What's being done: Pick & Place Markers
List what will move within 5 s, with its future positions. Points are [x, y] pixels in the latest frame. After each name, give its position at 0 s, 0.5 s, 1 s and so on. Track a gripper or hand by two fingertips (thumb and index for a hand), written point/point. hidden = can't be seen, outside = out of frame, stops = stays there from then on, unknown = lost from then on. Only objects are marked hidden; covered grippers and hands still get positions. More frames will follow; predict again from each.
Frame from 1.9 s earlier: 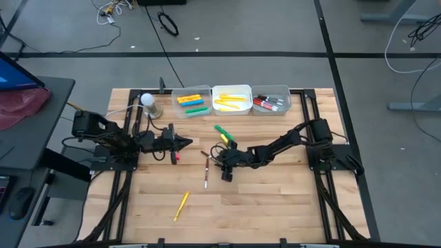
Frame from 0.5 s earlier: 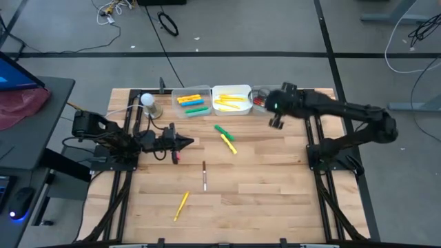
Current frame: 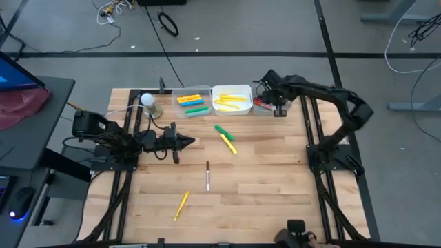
brown and white marker: [208, 176] [212, 176] [216, 176] [221, 176] [227, 177] [234, 178] [241, 180] [249, 183] [255, 186] [260, 189] [266, 192]
thin yellow highlighter: [182, 206] [182, 206] [182, 206] [182, 206] [182, 206] [182, 206] [182, 206] [176, 205] [180, 196] [183, 186] [187, 177]
hand on the right: [305, 246]/[311, 238] [303, 240]/[308, 229] outside outside outside outside outside outside outside outside outside
robot's left gripper: [196, 140]/[196, 140] [196, 140]/[196, 140] [196, 140]/[196, 140] [197, 147]/[197, 147] [211, 162]/[211, 162] [191, 181]/[191, 182] [181, 197]/[183, 205] [179, 194]/[181, 203] [176, 196]/[177, 199] [181, 189]/[182, 191] [190, 176]/[190, 177]
robot's right gripper: [276, 102]/[276, 102] [273, 101]/[274, 98] [271, 96]/[274, 91] [242, 136]/[243, 132] [240, 171]/[240, 170] [237, 173]/[238, 170] [236, 171]/[237, 166] [236, 171]/[237, 166] [239, 173]/[239, 167] [267, 191]/[267, 187] [270, 192]/[270, 191]

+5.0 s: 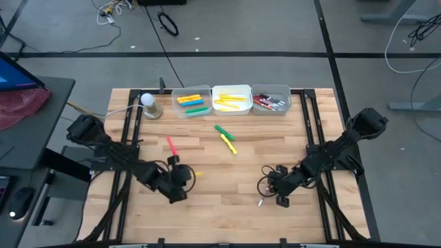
brown and white marker: [266, 192] [264, 192] [265, 193] [267, 194] [270, 195] [274, 198] [278, 201] [283, 205] [289, 210] [288, 209] [283, 205]
thin yellow highlighter: [187, 177] [206, 158] [223, 106] [226, 94] [224, 98] [224, 101] hidden [225, 104] stops
robot's left gripper: [190, 176]/[190, 177] [211, 161]/[212, 163] [232, 106]/[232, 108] [232, 95]/[232, 96] [229, 96]/[229, 98] [230, 94]/[230, 99] [238, 103]/[238, 106] [245, 149]/[245, 150] [222, 159]/[222, 160] [217, 160]/[217, 161] [217, 159]/[217, 160]
robot's right gripper: [270, 192]/[270, 191] [269, 195]/[269, 195] [257, 170]/[257, 170] [255, 166]/[255, 166] [254, 165]/[254, 165] [254, 165]/[254, 165] [254, 166]/[254, 166] [257, 182]/[257, 182] [290, 211]/[287, 204] [299, 215]/[294, 207] [294, 211]/[293, 208]

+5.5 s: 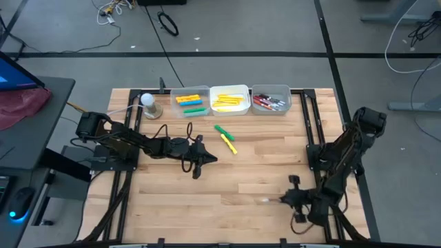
brown and white marker: [278, 200] [259, 126] [266, 102] stops
thick yellow highlighter: [229, 144] [229, 144] [229, 144] [229, 144] [229, 144] [229, 144] [229, 144] [229, 144] [227, 144] [221, 145] [209, 149]
robot's left gripper: [217, 159]/[217, 160] [218, 159]/[218, 160] [218, 155]/[218, 157] [218, 155]/[218, 157] [218, 156]/[218, 157] [215, 160]/[215, 161] [186, 161]/[186, 162] [166, 159]/[166, 159] [168, 151]/[170, 157] [183, 145]/[185, 153] [200, 149]/[201, 160]
robot's right gripper: [280, 202]/[280, 201] [258, 136]/[258, 135] [275, 101]/[276, 100] [273, 103]/[273, 101] [271, 99]/[273, 95] [255, 119]/[255, 119] [240, 154]/[240, 154] [235, 156]/[235, 156] [229, 154]/[233, 147] [228, 152]/[229, 151] [216, 161]/[217, 159]

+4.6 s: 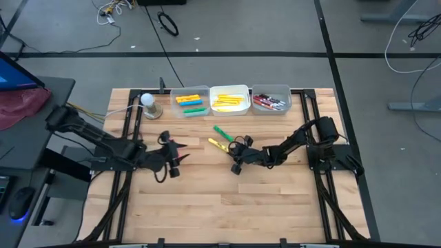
thick yellow highlighter: [219, 145] [208, 148] [201, 141] [194, 134] [188, 105] [188, 102] [189, 105] stops
robot's left gripper: [187, 145]/[189, 153] [201, 148]/[202, 160] [201, 153]/[201, 159] [190, 144]/[190, 147] [179, 103]/[179, 106] [182, 105]/[182, 108] [187, 103]/[188, 108] [186, 102]/[187, 110] [176, 142]/[175, 149] [180, 153]/[177, 162] [176, 155]/[174, 160]
robot's right gripper: [227, 153]/[228, 151] [215, 162]/[215, 160] [214, 162]/[214, 160] [225, 161]/[226, 154] [227, 158]/[228, 152] [226, 158]/[227, 152] [226, 158]/[227, 152] [225, 158]/[227, 152] [224, 158]/[226, 152] [221, 156]/[223, 150] [221, 156]/[223, 150]

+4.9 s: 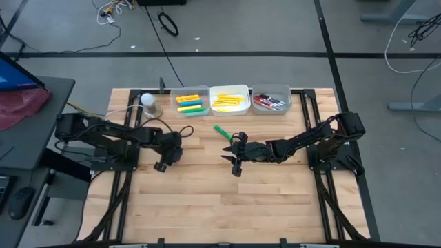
pink highlighter: hidden hidden [181, 151] [181, 152] [183, 153] [206, 133] [235, 107] [228, 96] [223, 98] stops
hand on the left: outside outside outside outside outside outside [224, 247]/[229, 242] [207, 237]/[213, 227] [202, 233]/[209, 221] [205, 237]/[211, 226] [187, 247]/[192, 239]
robot's left gripper: [177, 154]/[174, 161] [183, 154]/[183, 156] [207, 146]/[207, 147] [188, 150]/[184, 158] [184, 156]/[184, 158] [206, 148]/[205, 150] [245, 111]/[245, 113] [234, 93]/[234, 95] [225, 97]/[225, 100] [232, 94]/[233, 99] [218, 94]/[218, 97]
robot's right gripper: [221, 156]/[223, 150] [225, 159]/[226, 153] [240, 165]/[240, 159] [237, 164]/[238, 158] [234, 162]/[235, 155] [241, 166]/[241, 159] [245, 163]/[246, 156] [246, 163]/[247, 157] [246, 160]/[247, 154] stops

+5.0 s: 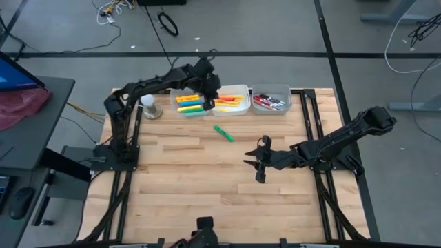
green highlighter: [224, 133] [224, 133] [224, 133] [233, 132] [242, 131] [249, 131] hidden [245, 120] [231, 134] [222, 139] [220, 140]
hand on the left: [187, 247]/[192, 239] [197, 245]/[203, 236] outside outside outside outside outside outside outside outside outside
robot's left gripper: [218, 94]/[218, 97] [221, 103]/[221, 103] [229, 109]/[229, 109] [213, 142]/[213, 142] [210, 151]/[210, 152] [210, 150]/[210, 151] [210, 148]/[210, 148] [209, 138]/[210, 140] [212, 131]/[212, 146] [216, 132]/[215, 148] [219, 136]/[219, 141]
robot's right gripper: [244, 160]/[245, 154] [240, 157]/[242, 151] [236, 152]/[238, 146] [226, 143]/[231, 136] [229, 138]/[230, 136] [263, 127]/[263, 125] [289, 97]/[289, 95] [263, 113]/[263, 111] [232, 137]/[232, 135] [223, 143]/[223, 140] [223, 144]/[223, 140]

